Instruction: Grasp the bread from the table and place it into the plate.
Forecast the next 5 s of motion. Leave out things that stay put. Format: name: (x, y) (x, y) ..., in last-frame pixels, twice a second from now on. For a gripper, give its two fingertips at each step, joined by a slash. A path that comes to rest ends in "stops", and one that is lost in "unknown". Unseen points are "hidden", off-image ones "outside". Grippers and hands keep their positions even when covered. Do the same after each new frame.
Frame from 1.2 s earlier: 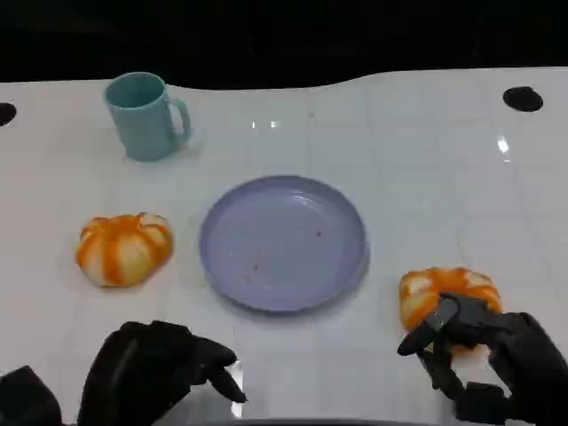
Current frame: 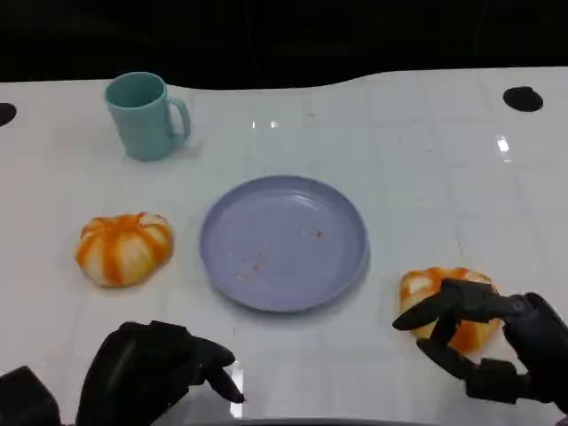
orange striped bread bun: (450, 311) (450, 311) (450, 311) (450, 311) (450, 309) (443, 299) (435, 286) (431, 270) (424, 244) (409, 198) (354, 203)
left gripper: (244, 400)/(234, 359) (245, 400)/(236, 359) (248, 400)/(239, 359) (255, 402)/(245, 360) (258, 404)/(249, 362) stops
right gripper: (417, 342)/(394, 325) (444, 359)/(406, 284) (469, 355)/(424, 263) (462, 347)/(417, 269) (450, 339)/(411, 277) (435, 325)/(406, 272) (421, 309)/(402, 265) (412, 291)/(402, 259) (404, 273)/(396, 240) (391, 234)/(385, 203) (341, 240)/(331, 209)

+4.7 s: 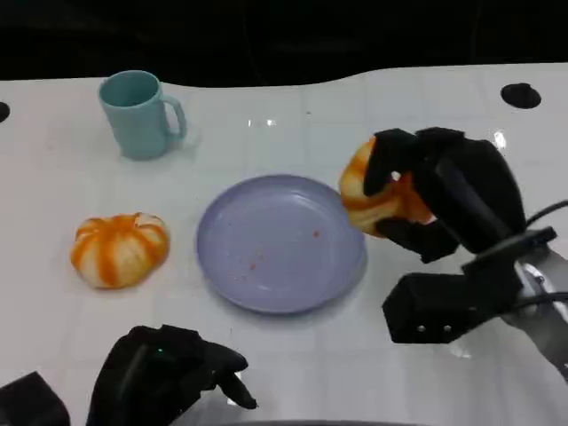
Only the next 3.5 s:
orange striped bread bun: (391, 187) (328, 214) (289, 255) (286, 257) stops
right gripper: (375, 226)/(368, 194) (319, 248)/(306, 218) (296, 259)/(261, 211) (305, 277)/(268, 199) (341, 303)/(305, 238) (379, 325)/(348, 286) (415, 343)/(390, 330) (437, 354)/(415, 357)

